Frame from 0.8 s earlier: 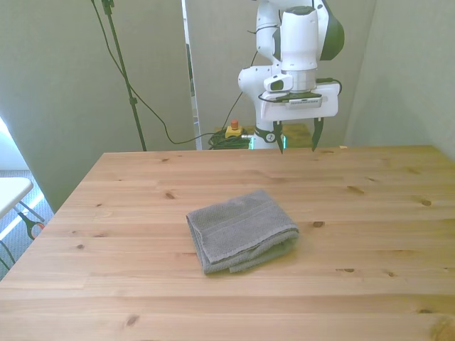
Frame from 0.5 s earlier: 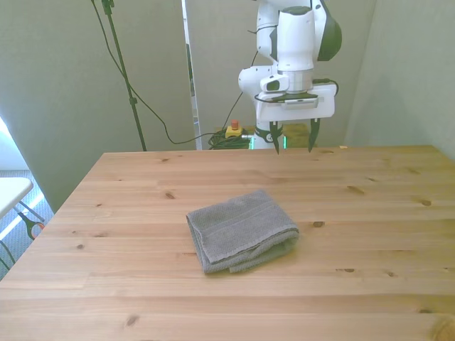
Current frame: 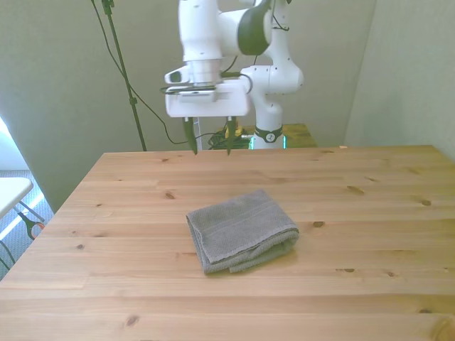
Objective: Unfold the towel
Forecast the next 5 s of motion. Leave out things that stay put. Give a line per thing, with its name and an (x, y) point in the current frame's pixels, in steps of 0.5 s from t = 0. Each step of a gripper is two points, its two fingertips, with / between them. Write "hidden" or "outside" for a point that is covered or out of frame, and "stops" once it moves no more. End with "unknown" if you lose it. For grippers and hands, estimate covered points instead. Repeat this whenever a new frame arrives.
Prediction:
gray towel: (242, 230) (242, 230) (242, 230) (242, 230) (242, 230) (243, 230) (246, 229) (253, 227) (262, 226) (269, 220) (284, 210)
gripper: (193, 153)/(222, 153) (164, 186)/(187, 176) (163, 201)/(185, 191) (187, 217)/(208, 204) (191, 226)/(212, 214) (195, 226)/(209, 218) (201, 219)/(207, 215) (234, 186)/(234, 186) (270, 174)/(270, 174) (293, 163)/(293, 163) (311, 151)/(311, 151)

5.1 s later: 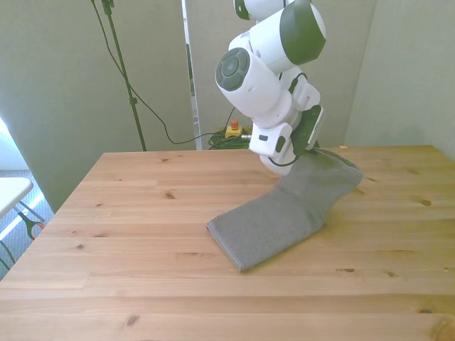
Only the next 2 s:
gripper: (314, 151)/(314, 151) (327, 150)/(328, 150) (331, 150)/(333, 145) (321, 171)/(334, 156) (292, 161)/(321, 146)

